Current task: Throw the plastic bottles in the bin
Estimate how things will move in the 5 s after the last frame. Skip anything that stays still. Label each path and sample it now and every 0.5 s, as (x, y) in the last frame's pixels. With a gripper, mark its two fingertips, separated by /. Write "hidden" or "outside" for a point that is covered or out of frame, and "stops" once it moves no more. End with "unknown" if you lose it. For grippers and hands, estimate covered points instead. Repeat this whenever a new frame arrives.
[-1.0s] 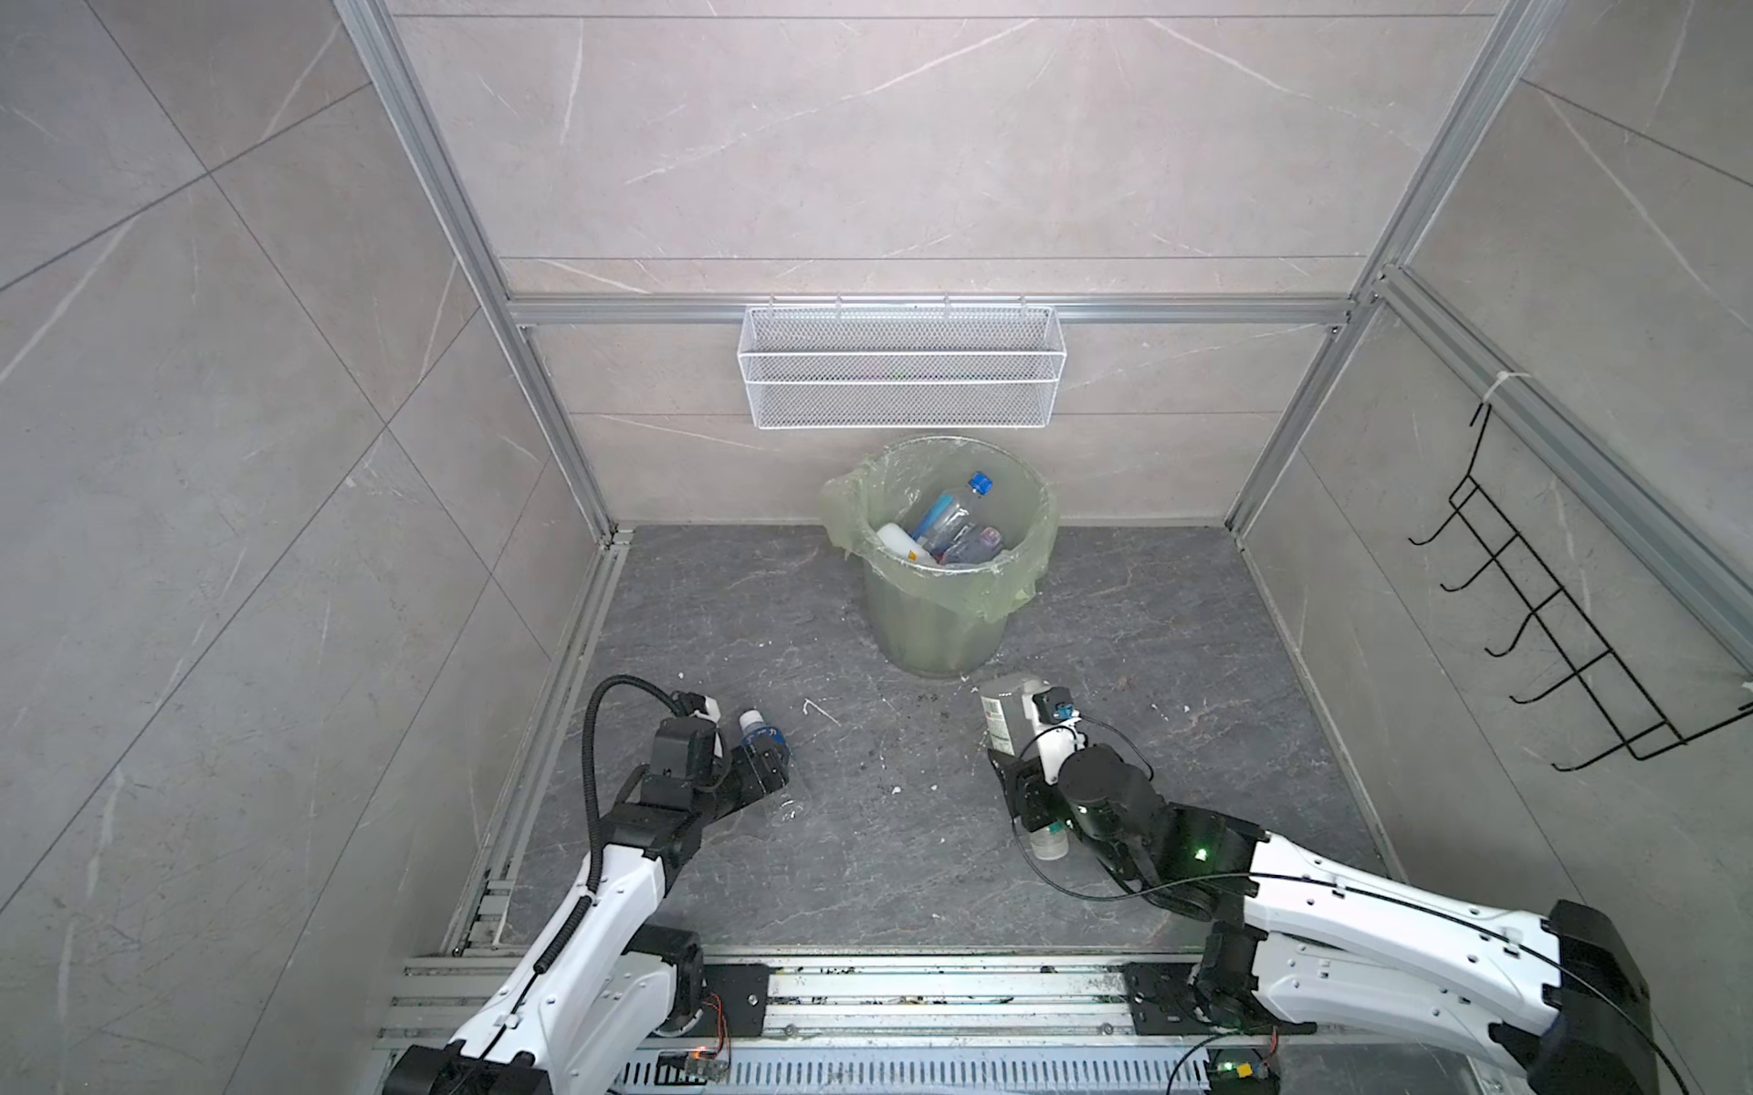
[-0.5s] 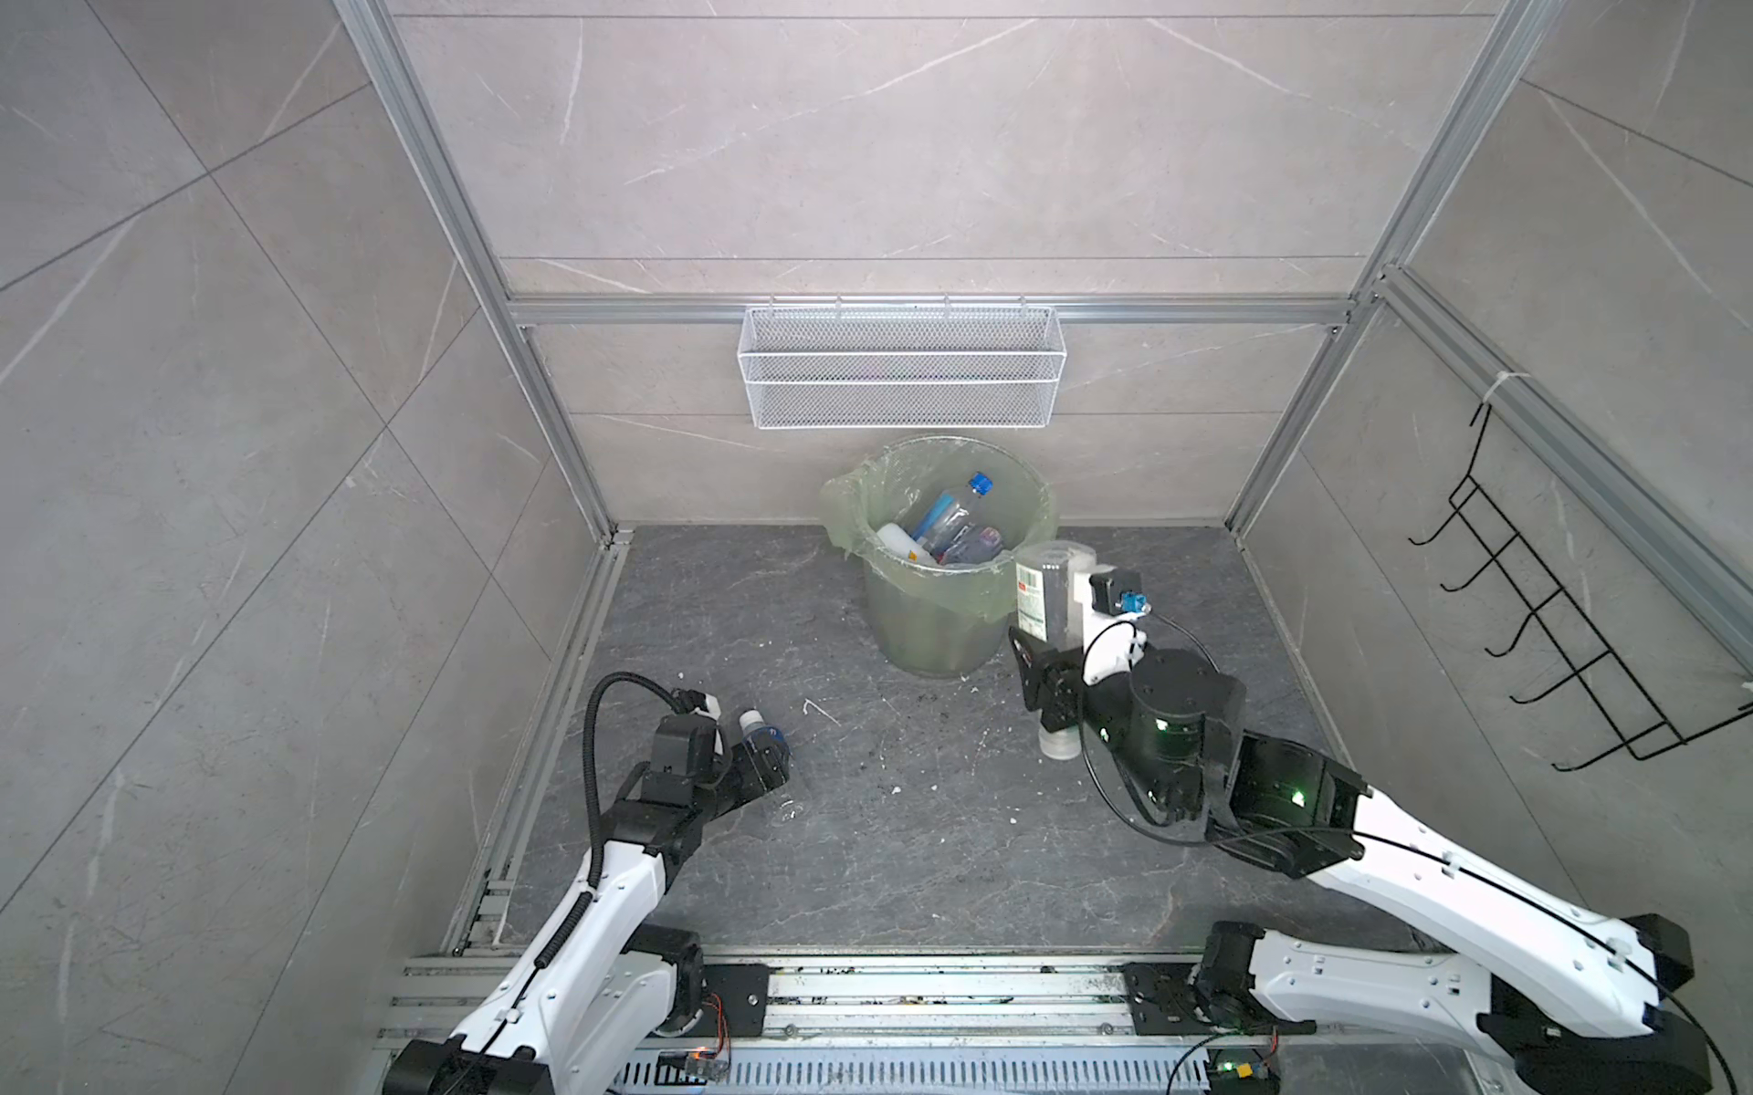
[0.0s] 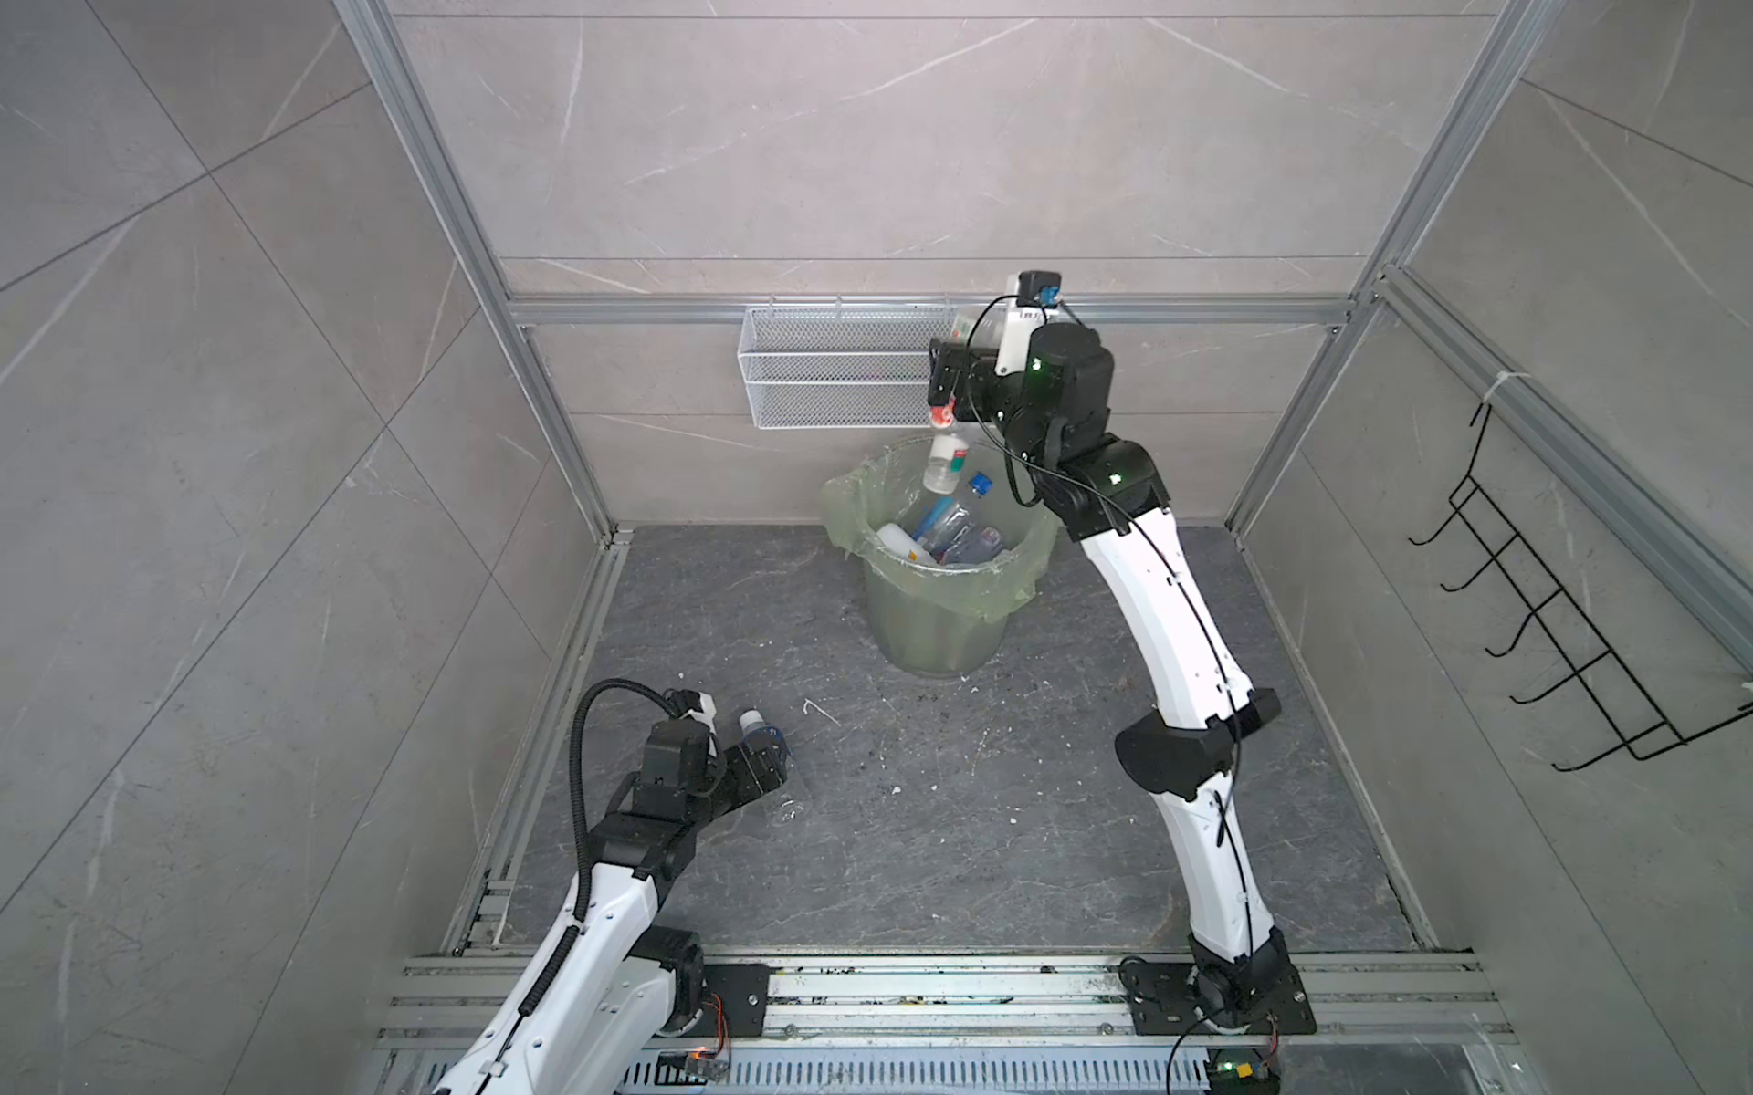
clear bottle with red label: (948, 441) (948, 490) (948, 520) stops
clear bottle with blue label: (764, 747) (764, 747) (764, 747) (764, 747) hidden (805, 736) hidden hidden (816, 739) (811, 731) (803, 706)
robot's left gripper: (734, 767)/(784, 744) (730, 773)/(781, 749) (732, 779)/(784, 754) (743, 781)/(793, 758) (758, 764)/(808, 747) (787, 749)/(833, 742) (794, 745)/(839, 742) (796, 758)/(836, 756) (801, 753)/(839, 755) (798, 728)/(838, 734) (794, 693)/(835, 702)
robot's right gripper: (934, 345)/(1011, 349) (974, 450)/(1048, 452) (1019, 549)/(1092, 547) (1035, 645)/(1104, 642) (1039, 712)/(1106, 709) (1045, 747)/(1110, 745) stops

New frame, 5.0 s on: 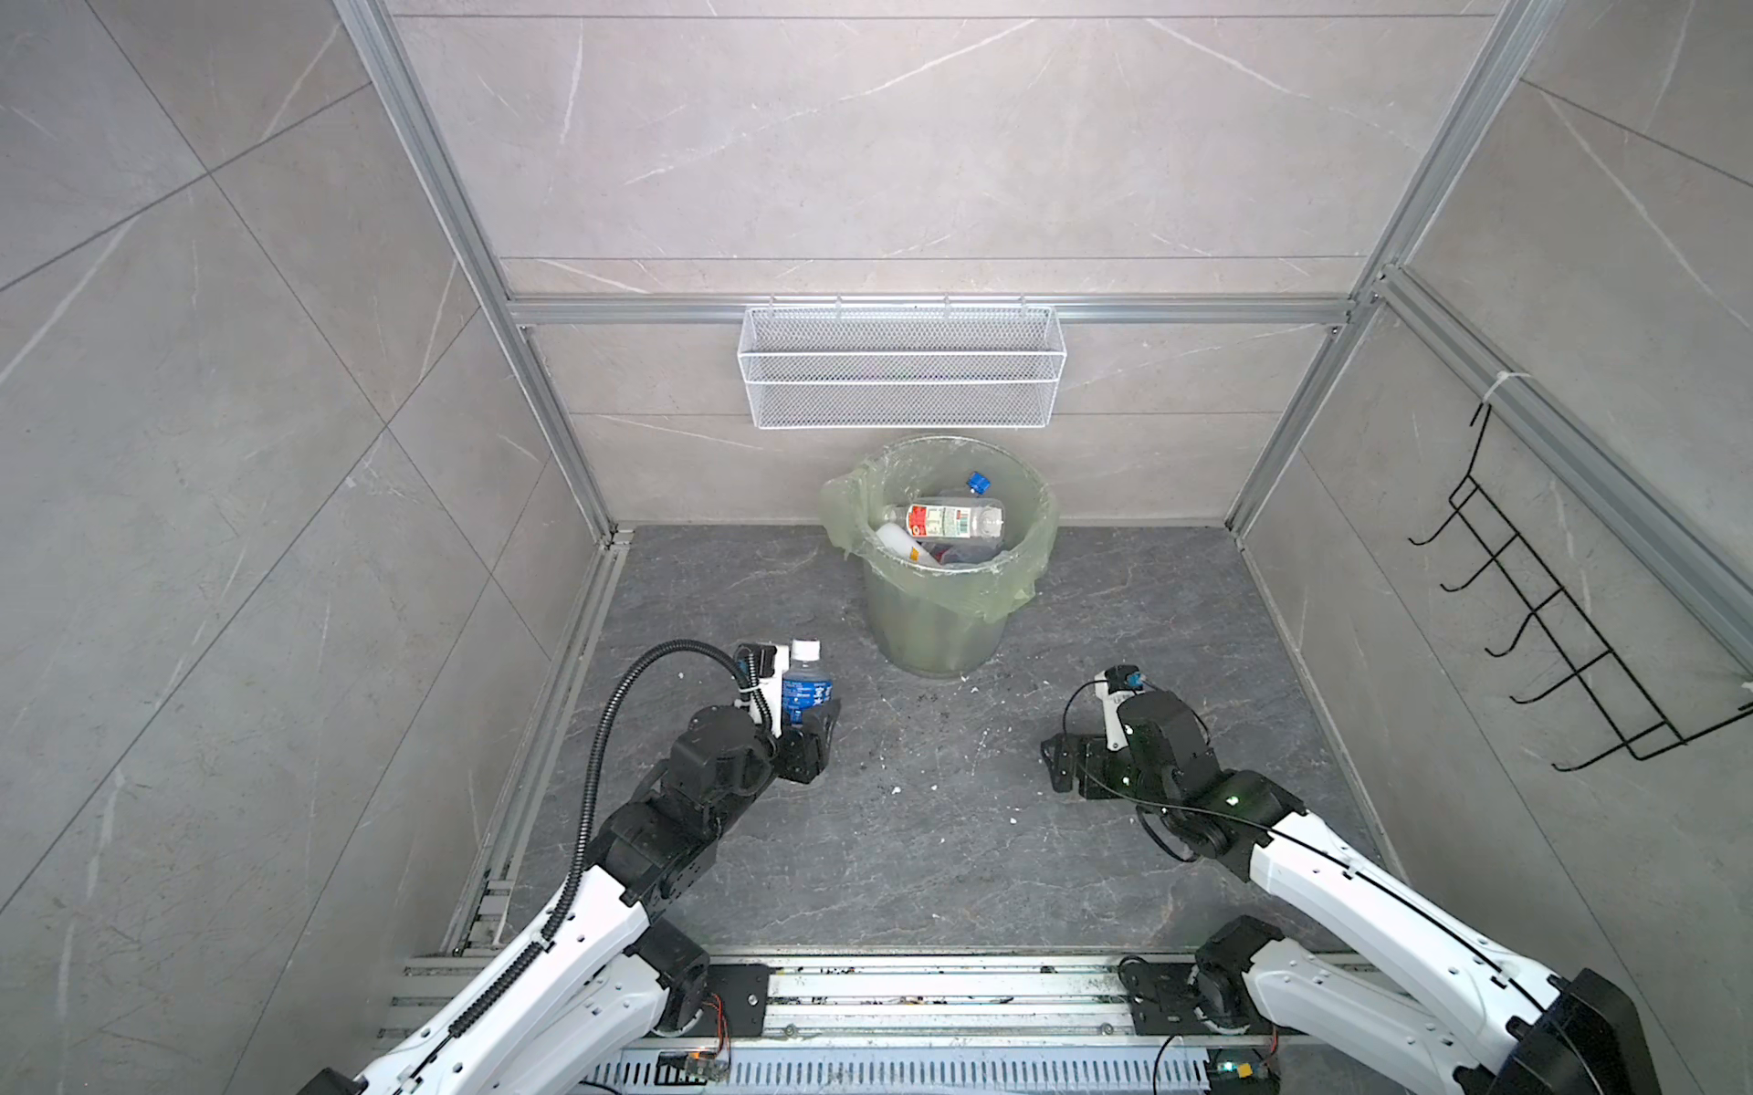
clear bottle with blue label: (803, 706) (852, 575) (902, 431) (914, 460) stops
robot's left gripper: (794, 693)/(835, 702) (838, 563)/(883, 574) (870, 409)/(935, 412) (837, 467)/(905, 472) (762, 572)/(823, 560) (717, 613)/(776, 588) (697, 658)/(761, 641) (695, 662)/(763, 660) (695, 665)/(762, 669) (682, 675)/(751, 677) (673, 690)/(738, 692)
robot's right gripper: (1043, 747)/(1108, 746) (1038, 738)/(1103, 737) (1044, 732)/(1107, 731) (1038, 731)/(1101, 731) (1044, 663)/(1112, 667) (1107, 608)/(1172, 632) (1110, 640)/(1177, 653) (1108, 642)/(1176, 646) (1093, 661)/(1162, 658) (1101, 662)/(1172, 661) (1106, 678)/(1176, 679)

